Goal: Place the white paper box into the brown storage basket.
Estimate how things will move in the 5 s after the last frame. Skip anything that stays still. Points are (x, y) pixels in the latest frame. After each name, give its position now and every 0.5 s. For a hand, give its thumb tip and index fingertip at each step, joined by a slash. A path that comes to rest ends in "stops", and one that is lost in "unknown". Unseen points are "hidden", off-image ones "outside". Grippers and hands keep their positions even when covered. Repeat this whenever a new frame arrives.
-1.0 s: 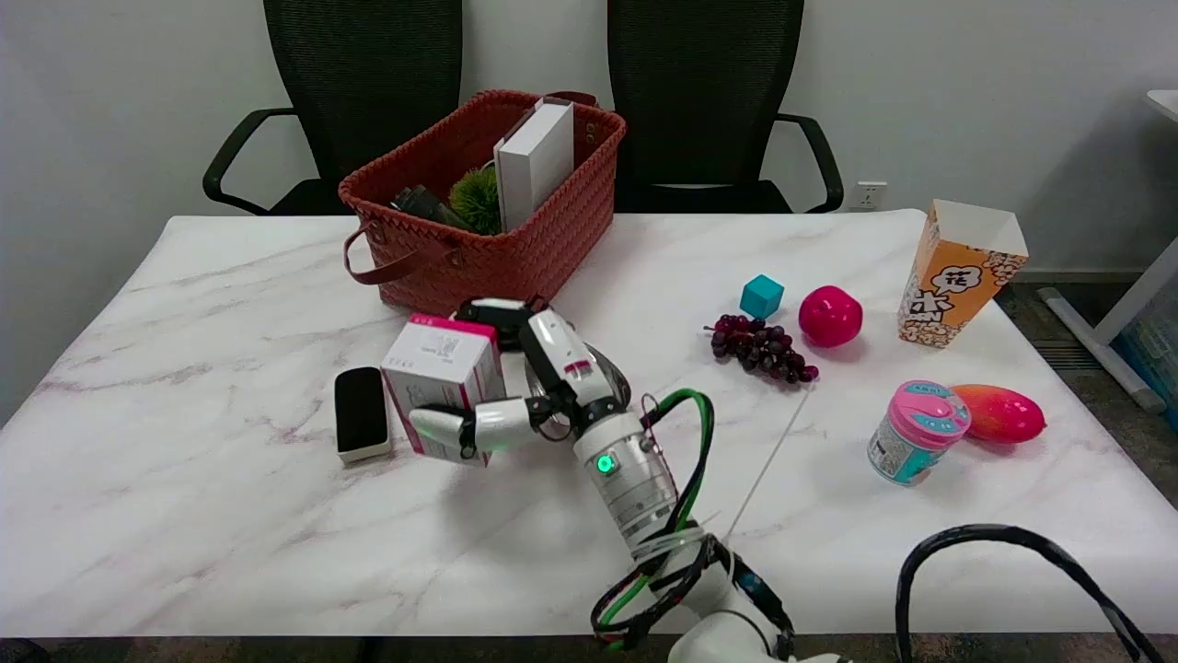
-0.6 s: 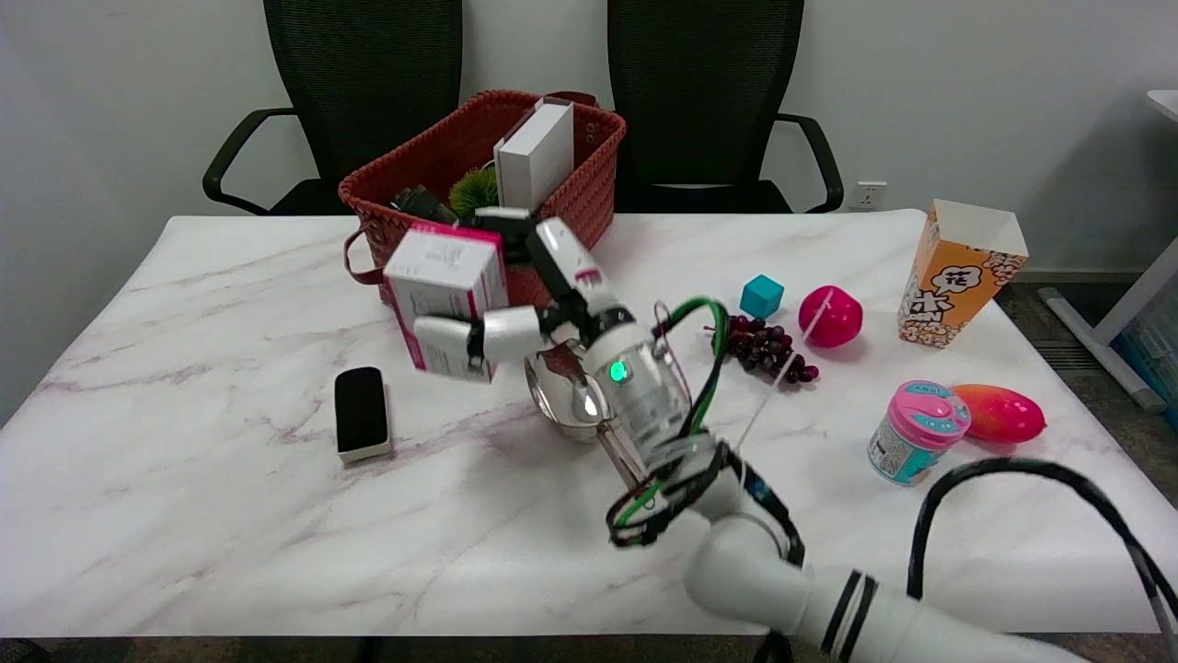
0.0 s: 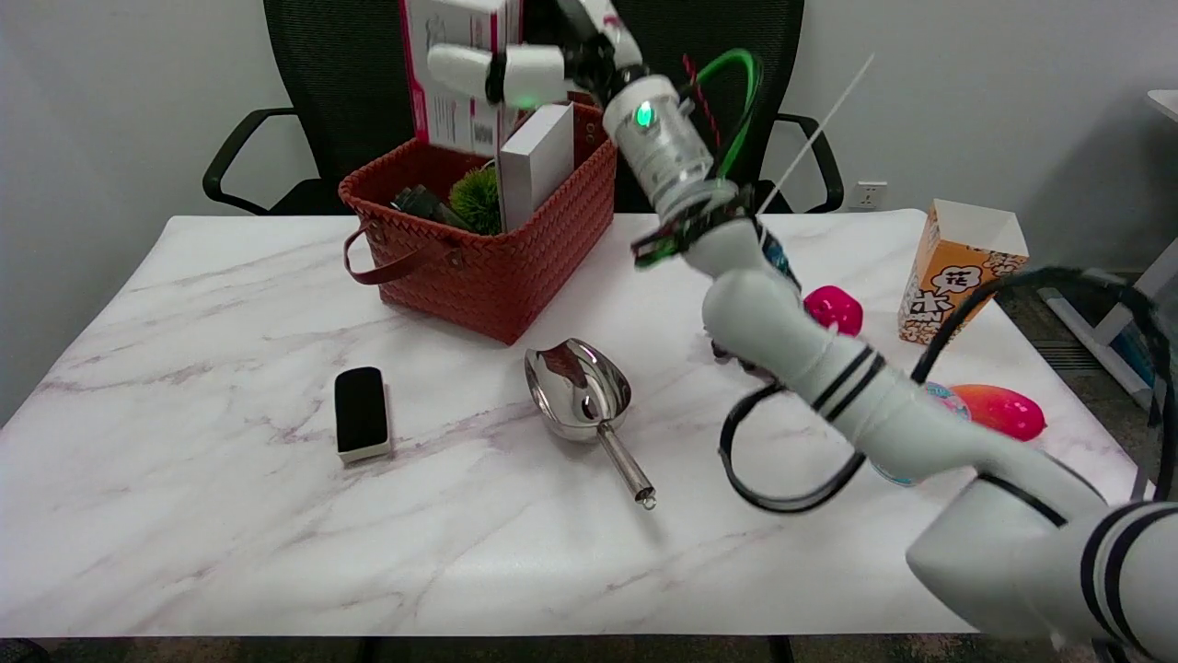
white paper box with pink trim: (460, 68) (473, 11) (452, 25) (426, 49) (412, 90) (408, 139) (400, 157) (387, 134) (400, 122) (432, 134) (450, 157)
white five-fingered robot hand: (431, 61)/(471, 0) outside outside outside (391, 60)/(434, 61) (379, 119)/(423, 100) (369, 140)/(409, 103) (352, 119)/(392, 76) (363, 112)/(399, 62) (395, 133)/(422, 71) (407, 143)/(425, 64)

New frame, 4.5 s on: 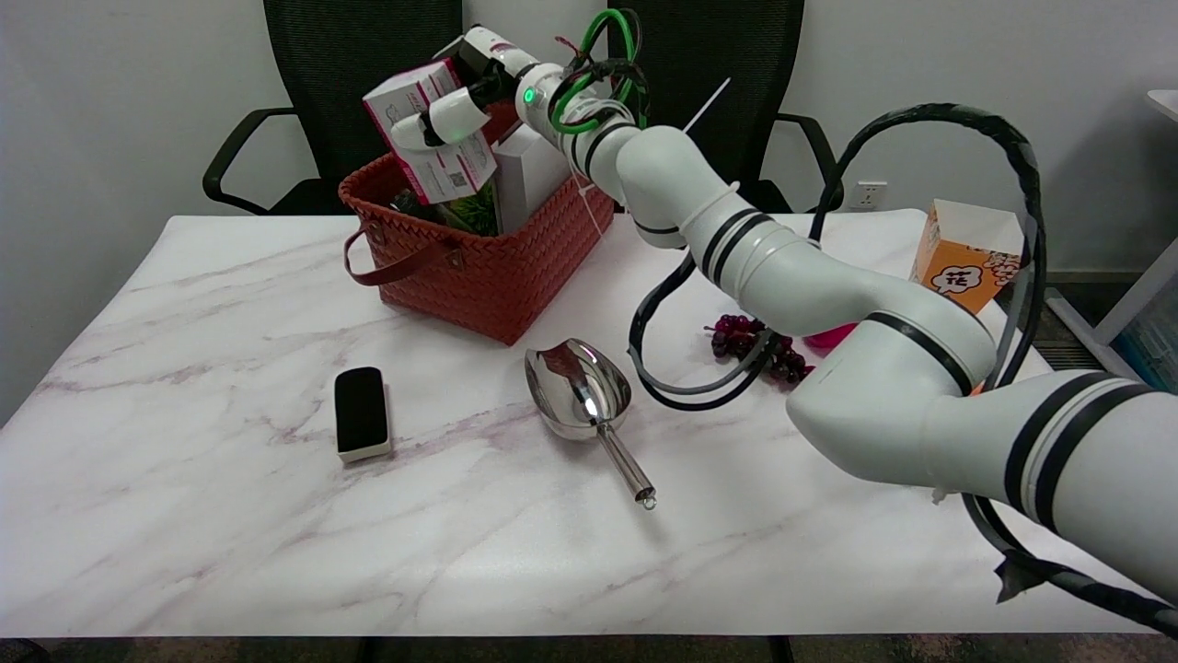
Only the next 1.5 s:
white paper box with pink trim: (431, 133) (448, 156) (466, 179) (484, 203)
white five-fingered robot hand: (394, 133)/(421, 72) (406, 142)/(425, 64) (418, 152)/(429, 57) (431, 162)/(433, 50)

